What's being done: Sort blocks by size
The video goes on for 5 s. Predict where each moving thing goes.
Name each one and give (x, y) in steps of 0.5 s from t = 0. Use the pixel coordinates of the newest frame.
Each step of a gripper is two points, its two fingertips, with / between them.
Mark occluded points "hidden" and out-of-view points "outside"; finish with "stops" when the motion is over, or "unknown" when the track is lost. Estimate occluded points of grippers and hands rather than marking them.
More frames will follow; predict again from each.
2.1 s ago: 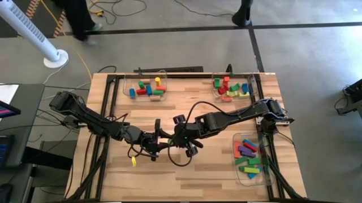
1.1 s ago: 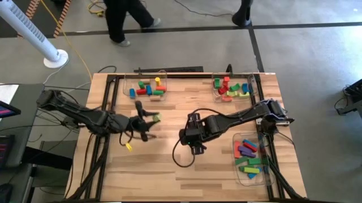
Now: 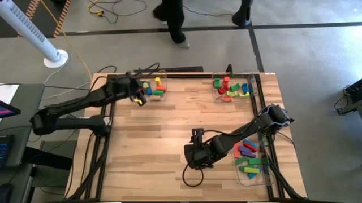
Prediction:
robot's left gripper: (147, 83)/(149, 87) (146, 82)/(148, 85) (144, 80)/(148, 85) (142, 73)/(148, 81) (138, 92)/(139, 104) (140, 108)/(140, 120) (143, 115)/(142, 127) (143, 117)/(143, 130) (140, 117)/(140, 129) stops
robot's right gripper: (191, 151)/(191, 142) (189, 152)/(189, 142) (189, 152)/(188, 142) (189, 152)/(188, 142) (190, 152)/(188, 142) (200, 144)/(199, 136) (225, 137)/(225, 129) (233, 133)/(233, 125) (239, 126)/(238, 120) (241, 123)/(240, 117) (238, 126)/(238, 119)

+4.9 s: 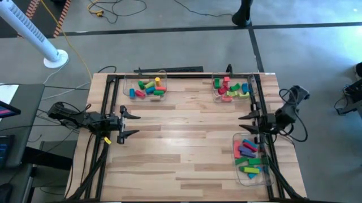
robot's right gripper: (239, 126)/(238, 118) (236, 122)/(236, 115) (235, 118)/(235, 112) stops

